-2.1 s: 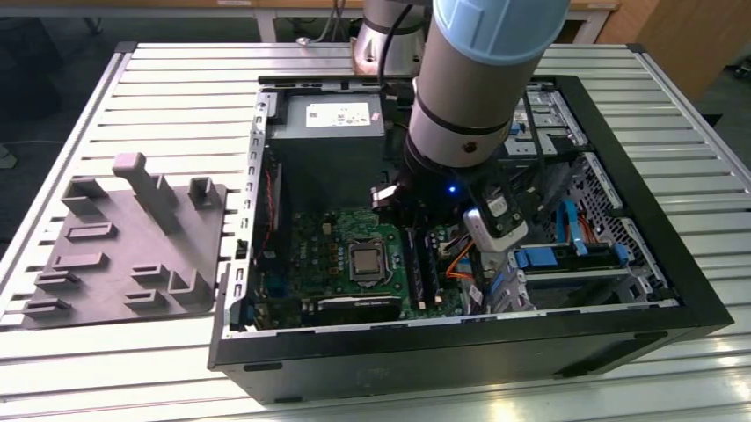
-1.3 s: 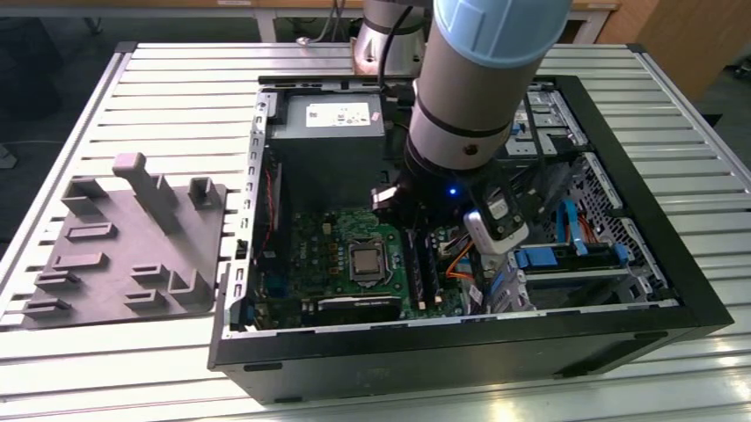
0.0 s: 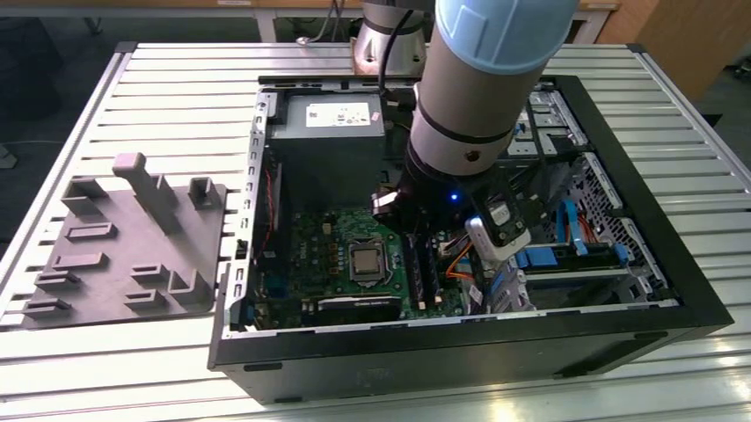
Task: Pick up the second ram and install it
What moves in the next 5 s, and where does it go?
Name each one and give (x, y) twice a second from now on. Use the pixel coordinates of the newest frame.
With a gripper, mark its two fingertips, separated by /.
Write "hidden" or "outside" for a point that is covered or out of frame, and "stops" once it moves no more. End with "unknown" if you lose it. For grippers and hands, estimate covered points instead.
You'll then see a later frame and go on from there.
gripper: (418, 240)/(418, 240) (418, 242)/(418, 242) (419, 244)/(418, 244) (419, 245)/(419, 245) (419, 247)/(419, 247) (420, 249)/(419, 249) (420, 252)/(420, 252) (421, 254)/(420, 254) (421, 257)/(420, 257) (421, 260)/(421, 260) (422, 263)/(421, 263)

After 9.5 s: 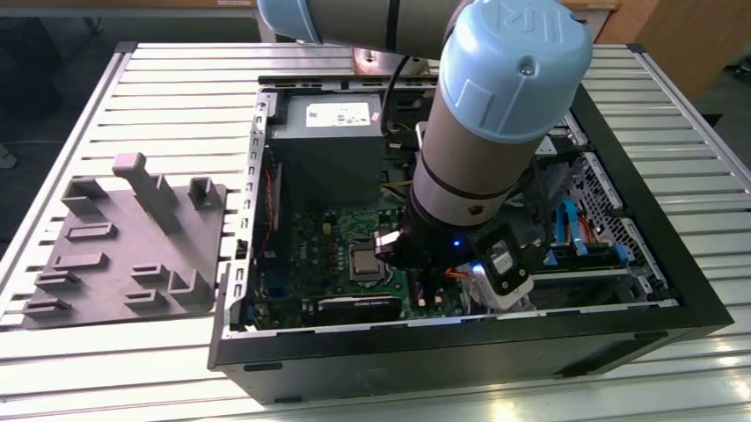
gripper: (420, 273)/(419, 273) (420, 273)/(419, 273) (420, 273)/(419, 273) (420, 272)/(420, 272) (421, 269)/(421, 269) (422, 266)/(422, 266) (423, 264)/(422, 264) (423, 264)/(422, 264) (422, 261)/(422, 261) (421, 258)/(421, 258) (421, 253)/(420, 253)

